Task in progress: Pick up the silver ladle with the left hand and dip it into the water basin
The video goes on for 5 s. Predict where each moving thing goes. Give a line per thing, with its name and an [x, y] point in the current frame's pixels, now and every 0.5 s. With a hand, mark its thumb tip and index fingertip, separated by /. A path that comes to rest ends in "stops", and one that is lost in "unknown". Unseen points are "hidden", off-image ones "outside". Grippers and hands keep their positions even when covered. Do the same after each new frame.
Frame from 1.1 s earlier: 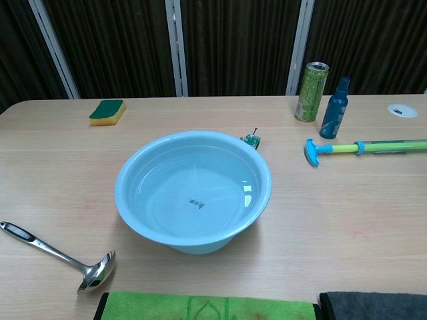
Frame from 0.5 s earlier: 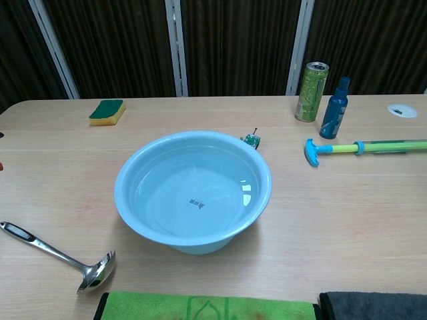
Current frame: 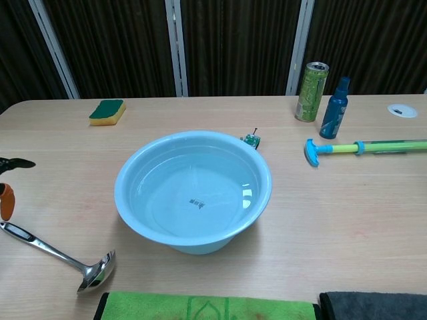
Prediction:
silver ladle: [64, 257] [64, 257] [64, 257] [64, 257] [65, 258] [67, 258] [71, 259] [67, 267] [95, 232] [133, 183] [169, 184]
left robot hand: [0, 240]/[5, 220] [22, 255]/[31, 239] [32, 259]/[45, 241] [36, 258]/[47, 242] [38, 254]/[44, 243] [37, 248]/[39, 243] [23, 242]/[25, 236] [0, 239]/[0, 235] [35, 203]/[36, 197] [92, 162]/[92, 158] [134, 166]/[134, 162]

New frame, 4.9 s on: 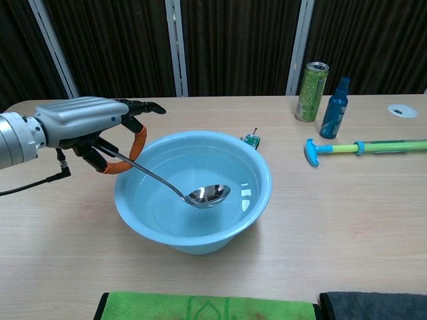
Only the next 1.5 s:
silver ladle: [167, 182] [169, 190] [156, 181] [141, 157]
left robot hand: [132, 164]/[132, 159] [134, 172]/[135, 167] [123, 162]/[123, 157] [107, 136]/[107, 132]

